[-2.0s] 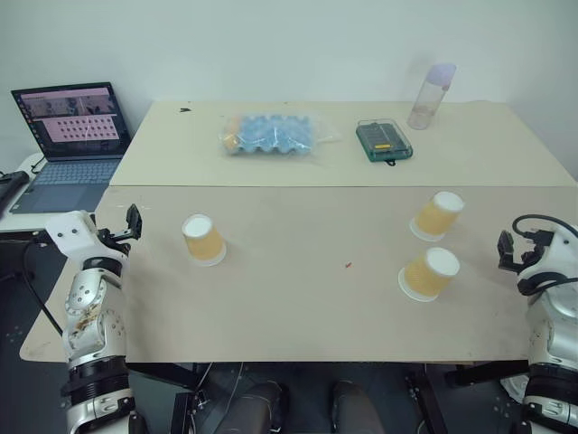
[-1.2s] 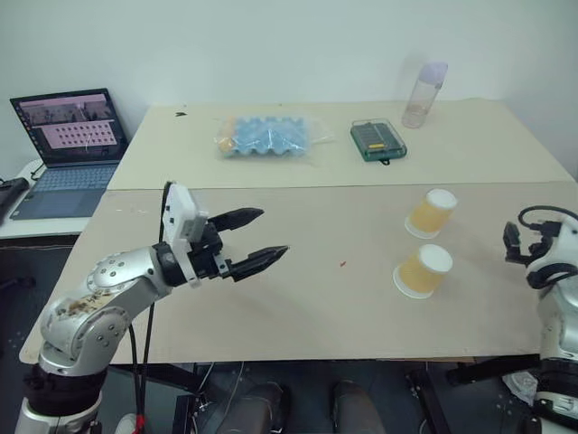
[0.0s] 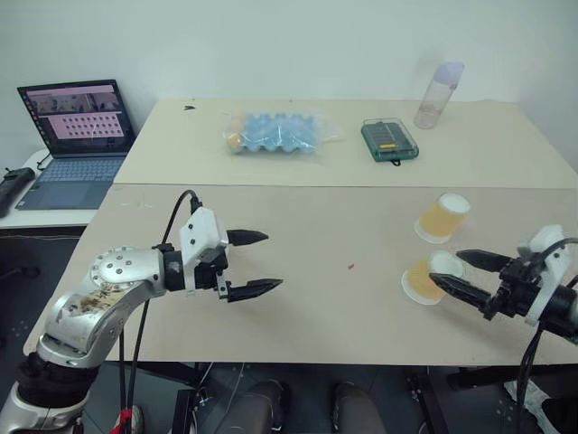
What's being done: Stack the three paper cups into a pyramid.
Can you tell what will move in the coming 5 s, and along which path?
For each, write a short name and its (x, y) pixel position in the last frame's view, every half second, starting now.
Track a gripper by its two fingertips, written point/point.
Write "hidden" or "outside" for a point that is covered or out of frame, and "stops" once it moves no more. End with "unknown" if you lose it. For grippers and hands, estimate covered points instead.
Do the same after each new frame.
yellow paper cup: (432, 277) (429, 273) (430, 276) (431, 278) (428, 276) (425, 276) (395, 263) (320, 231) (306, 248) stops
yellow paper cup: (442, 218) (439, 217) (440, 218) (441, 218) (439, 217) (439, 217) (437, 216) (432, 214) stops
left gripper: (269, 237)/(283, 280) (267, 230)/(284, 274) (267, 227)/(284, 270) (267, 227)/(284, 268) (267, 223)/(284, 265) (264, 219)/(284, 261) (262, 219)/(282, 262) (261, 221)/(281, 263) (258, 222)/(279, 264) (259, 221)/(281, 263) (262, 219)/(283, 260)
right gripper: (429, 274)/(455, 253) (422, 266)/(449, 245) (420, 264)/(447, 237) (430, 274)/(458, 250) (431, 274)/(460, 255) (418, 269)/(445, 252) (386, 254)/(409, 237) (312, 228)/(329, 201) (295, 246)/(307, 221) (297, 249)/(309, 219) (387, 256)/(415, 236)

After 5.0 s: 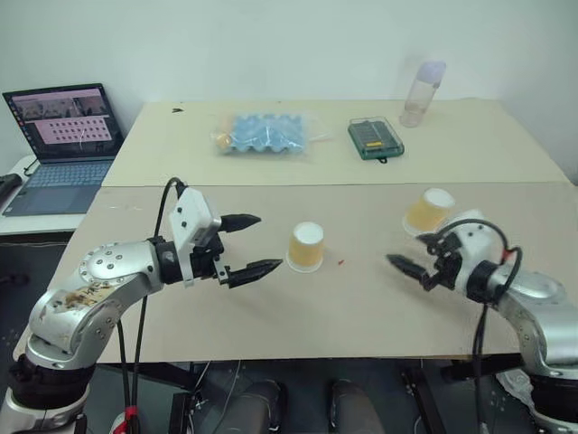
yellow paper cup: (428, 212) (426, 212) (421, 211) (413, 207) (407, 203) (403, 200) (402, 199) (400, 198) (396, 198) stops
right gripper: (387, 256)/(415, 236) (414, 207)/(448, 200) (415, 194)/(447, 189) (412, 187)/(435, 183) (416, 181)/(440, 178) (414, 193)/(449, 187) (396, 203)/(429, 196) (390, 196)/(422, 187) (383, 184)/(415, 175) (387, 184)/(410, 176) (388, 188)/(415, 174)

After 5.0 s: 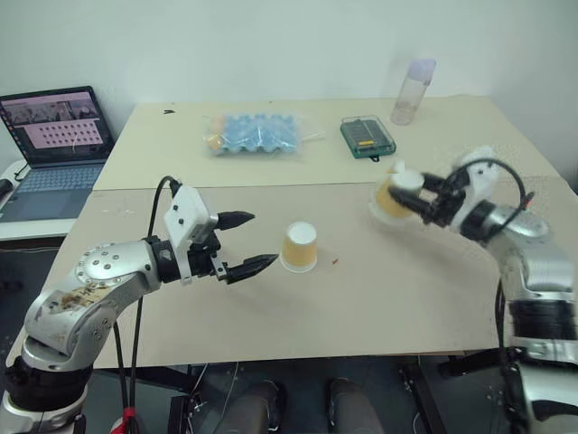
yellow paper cup: (395, 195) (363, 240) (339, 250) (334, 247) (332, 247) (337, 250) (341, 251) (348, 251) stops
left gripper: (255, 216)/(278, 256) (256, 217)/(279, 257) (256, 217)/(278, 258) (256, 216)/(279, 257) (256, 216)/(279, 257) (243, 210)/(271, 245) (185, 197)/(232, 208) (170, 232)/(215, 233) (179, 228)/(222, 231) (182, 218)/(221, 221) (184, 212)/(213, 214)
right gripper: (388, 188)/(415, 174) (352, 239)/(369, 215) (329, 250)/(346, 224) (324, 251)/(344, 223) (326, 250)/(346, 220) (348, 240)/(364, 207) (369, 233)/(380, 187) (370, 249)/(378, 204) (374, 254)/(384, 210) (379, 256)/(390, 217) (379, 256)/(393, 217)

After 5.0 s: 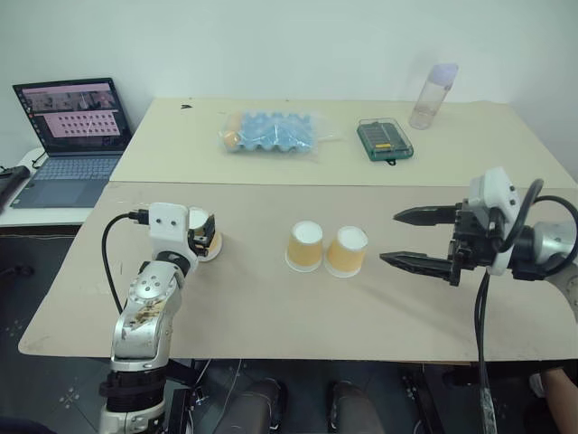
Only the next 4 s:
yellow paper cup: (201, 234) (255, 135) (338, 203) (339, 211) (334, 209) (333, 207) (335, 212) (332, 212) (327, 212)
left gripper: (184, 212)/(213, 214) (240, 96)/(275, 118) (347, 167)/(358, 193) (351, 177)/(359, 205) (347, 175)/(355, 203) (343, 174)/(353, 213) (349, 179)/(353, 213) (312, 108)/(330, 131) (263, 31)/(298, 39)
right gripper: (379, 256)/(393, 217) (385, 251)/(403, 217) (383, 257)/(408, 226) (387, 256)/(415, 225) (387, 252)/(415, 222) (387, 251)/(415, 222) (388, 251)/(416, 222) (390, 247)/(420, 220) (393, 241)/(424, 215)

